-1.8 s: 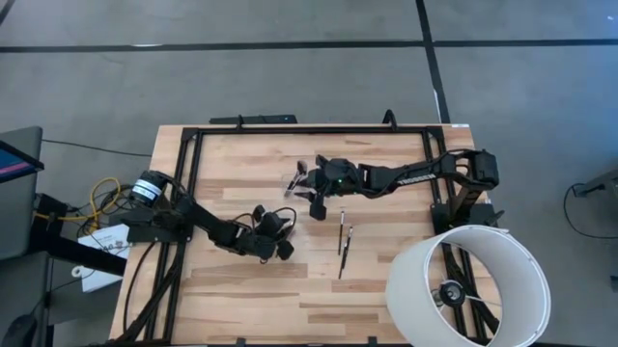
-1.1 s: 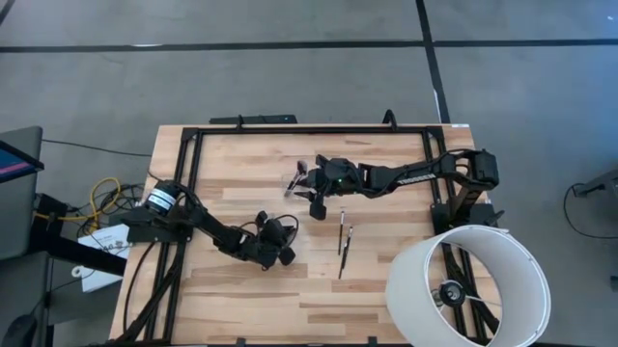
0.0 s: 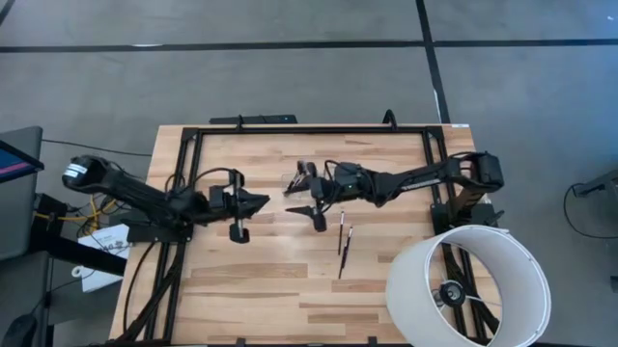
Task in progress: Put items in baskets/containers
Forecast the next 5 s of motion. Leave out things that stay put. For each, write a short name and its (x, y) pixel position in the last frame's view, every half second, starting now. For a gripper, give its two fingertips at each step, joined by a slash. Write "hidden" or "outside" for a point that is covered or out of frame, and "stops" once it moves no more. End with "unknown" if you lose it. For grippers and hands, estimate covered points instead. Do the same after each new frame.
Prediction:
short makeup brush: hidden (276, 199) (273, 200) (273, 201) (275, 200) (299, 180) (305, 179) (308, 182) stops
robot's left gripper: (269, 197)/(269, 197) (278, 194)/(278, 194) (277, 195)/(277, 195) (277, 194)/(277, 194) (279, 189)/(279, 190) (275, 176)/(279, 186) (273, 179)/(277, 189) (276, 184)/(279, 194) (278, 194)/(279, 204) (278, 200)/(279, 210) (278, 191)/(280, 200)
robot's right gripper: (286, 210)/(285, 194) (275, 213)/(273, 200) (273, 203)/(272, 194) (273, 203)/(272, 201) (274, 198)/(274, 197) (296, 167)/(296, 167) (305, 175)/(305, 174) (308, 180)/(310, 175) (305, 198)/(308, 184) (345, 248)/(335, 236) (341, 241)/(332, 231)

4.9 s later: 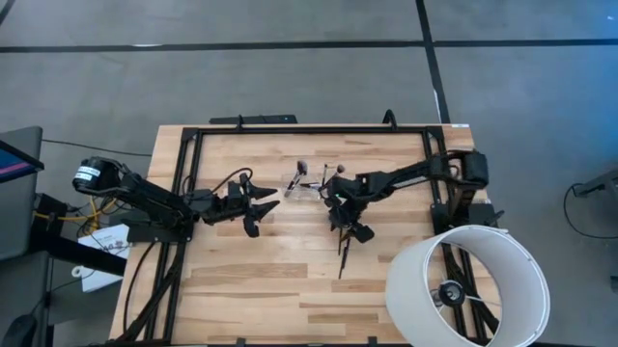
thin brown-handled makeup brush: (341, 232) (333, 230) (325, 230) (318, 231) (311, 233) (309, 230) (308, 227) (306, 226) (296, 217) (281, 199) (279, 191)
robot's left gripper: (278, 191)/(280, 201) (278, 187)/(280, 197) (278, 188)/(281, 197) (290, 215)/(292, 223) (299, 233)/(301, 240) (298, 237)/(300, 242) (299, 236)/(300, 237) (299, 234)/(300, 235) (289, 219)/(289, 220) (270, 205)/(270, 206) (265, 190)/(265, 191)
robot's right gripper: (341, 242)/(332, 232) (336, 236)/(329, 230) (324, 240)/(324, 239) (307, 239)/(307, 239) (306, 236)/(306, 236) (304, 234)/(304, 234) (302, 232)/(302, 232) (302, 231)/(300, 228) (301, 227)/(298, 215) (288, 221)/(286, 209) (288, 223)/(287, 212)

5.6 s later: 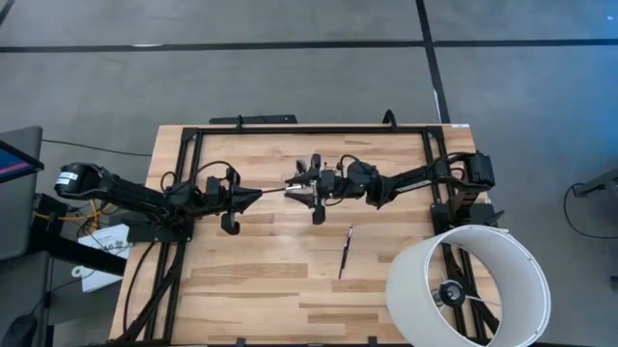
thin brown-handled makeup brush: (277, 190) (277, 190) (278, 192) (298, 188) (328, 181) stops
robot's left gripper: (262, 192)/(262, 193) (262, 192)/(262, 193) (263, 192)/(263, 195) (268, 192)/(269, 199) (269, 194)/(271, 201) (270, 194)/(271, 201) (270, 195)/(271, 201) stops
robot's right gripper: (285, 194)/(285, 183) (285, 194)/(285, 187) (285, 191)/(285, 190) (305, 180)/(305, 179) (338, 177)/(338, 176) (337, 182)/(339, 178) (336, 210)/(336, 199) (356, 247)/(349, 238) (350, 244)/(345, 239) (351, 248)/(345, 243) (348, 249)/(342, 245)

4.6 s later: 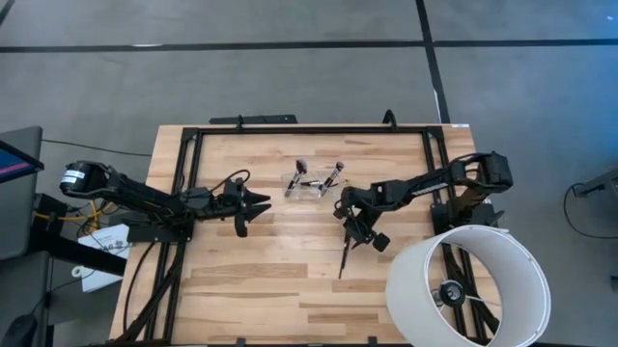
black makeup brush with silver ferrule: (348, 247) (346, 247) (337, 248) (324, 246) (310, 239) (304, 236) (302, 233) (301, 228) (294, 201) (290, 189) (290, 190)
slim dark makeup brush: (343, 259) (340, 261) (327, 264) (297, 271) (261, 279) (241, 287) (229, 292) stops
robot's left gripper: (271, 199)/(272, 205) (271, 199)/(272, 206) (271, 199)/(272, 206) (273, 202)/(273, 208) (293, 231)/(294, 236) (296, 240)/(297, 244) (296, 240)/(297, 242) (297, 236)/(297, 237) (292, 211)/(292, 211) (283, 195)/(283, 196) (285, 198)/(285, 198)
robot's right gripper: (351, 249)/(345, 244) (346, 247)/(340, 243) (339, 253)/(333, 249) (329, 250)/(328, 250) (306, 240)/(306, 240) (304, 235)/(304, 235) (302, 233)/(302, 233) (294, 241)/(292, 236) (317, 224)/(313, 212) (301, 194)/(300, 183) (290, 202)/(287, 191)

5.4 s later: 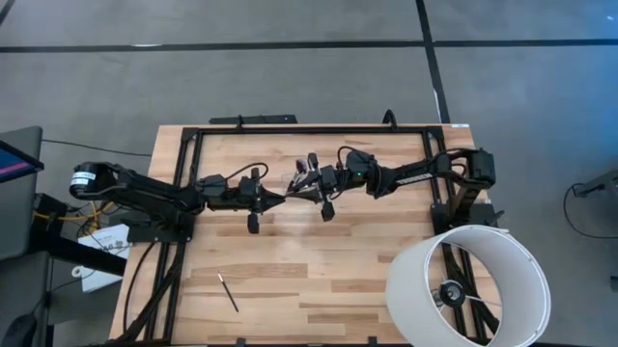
black makeup brush with silver ferrule: (291, 192) (291, 192) (291, 193) (291, 192) (300, 185) (309, 177) (316, 173) (315, 180) hidden hidden hidden
robot's left gripper: (285, 197)/(285, 198) (285, 198)/(285, 199) (285, 200)/(285, 201) (285, 197)/(285, 198) (285, 194)/(285, 199) (279, 183)/(281, 188) (279, 182)/(281, 188) (279, 183)/(281, 188) (279, 182)/(281, 187) (281, 192)/(282, 197) (256, 264)/(253, 267)
robot's right gripper: (289, 196)/(288, 193) (289, 194)/(289, 193) (290, 197)/(288, 191) (289, 194)/(289, 193) (289, 190)/(288, 189) (313, 165)/(313, 164) (309, 166)/(309, 165) (308, 174)/(309, 174) (310, 179)/(311, 176) (302, 185)/(303, 179) (297, 206)/(296, 199)

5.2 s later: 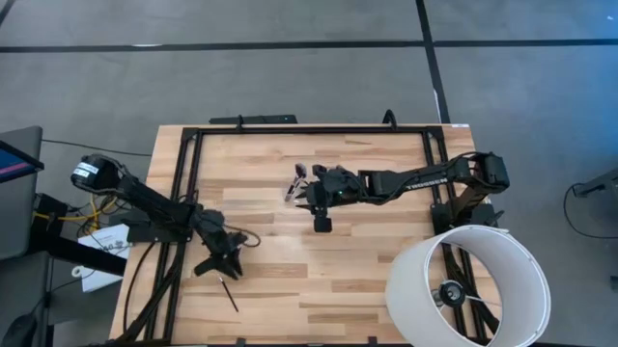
slim dark makeup brush: (229, 293) (226, 293) (223, 292) (222, 289) (221, 290) (221, 290) (220, 291) (221, 291) (234, 270) (251, 243) (265, 222)
robot's left gripper: (242, 276)/(238, 279) (230, 284)/(226, 287) (229, 282)/(226, 285) (232, 281)/(228, 285) (233, 286)/(229, 290) (238, 286)/(235, 290) (237, 295)/(233, 298) (237, 293)/(234, 297) (250, 278)/(250, 278) (273, 245)/(273, 245) (274, 242)/(274, 243)
robot's right gripper: (296, 207)/(296, 200) (292, 213)/(292, 206) (286, 213)/(286, 206) (286, 213)/(286, 206) (286, 213)/(286, 206) (286, 213)/(286, 206) (286, 213)/(286, 206) (286, 213)/(286, 206) (286, 213)/(286, 206) (286, 229)/(286, 222) (284, 240)/(284, 233)

